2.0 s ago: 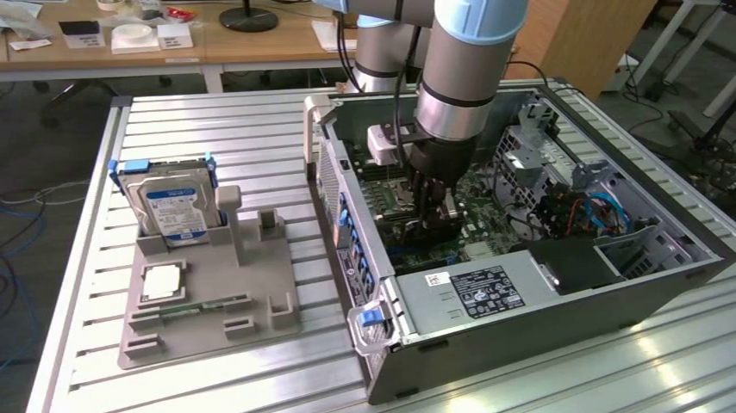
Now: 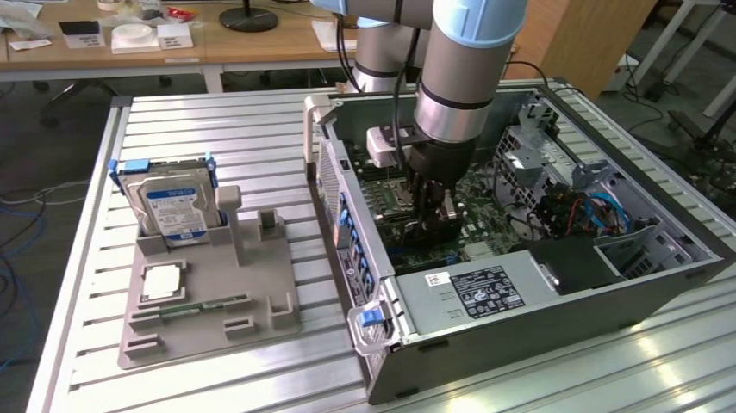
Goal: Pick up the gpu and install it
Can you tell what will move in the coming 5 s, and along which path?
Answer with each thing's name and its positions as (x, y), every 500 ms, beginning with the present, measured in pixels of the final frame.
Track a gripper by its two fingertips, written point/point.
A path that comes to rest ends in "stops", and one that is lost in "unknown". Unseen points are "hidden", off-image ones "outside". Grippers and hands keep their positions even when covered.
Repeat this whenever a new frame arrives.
gripper: (416, 225)/(420, 234) (416, 225)/(420, 234) (416, 225)/(420, 234) (415, 221)/(422, 238) (414, 218)/(424, 240) (414, 216)/(425, 238) (417, 207)/(427, 230) (420, 198)/(431, 220) (422, 190)/(433, 213) (424, 184)/(435, 206) (425, 179)/(437, 202)

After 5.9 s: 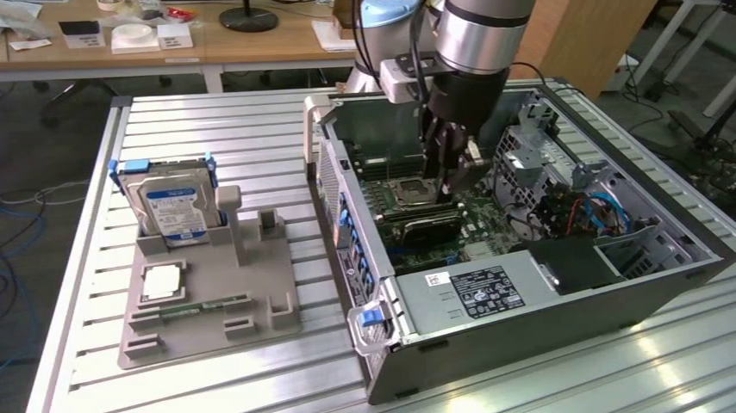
gripper: (428, 179)/(440, 201) (429, 176)/(441, 198) (429, 175)/(441, 198) (429, 175)/(441, 198) (429, 175)/(441, 197) (432, 183)/(437, 192) (435, 187)/(435, 187) stops

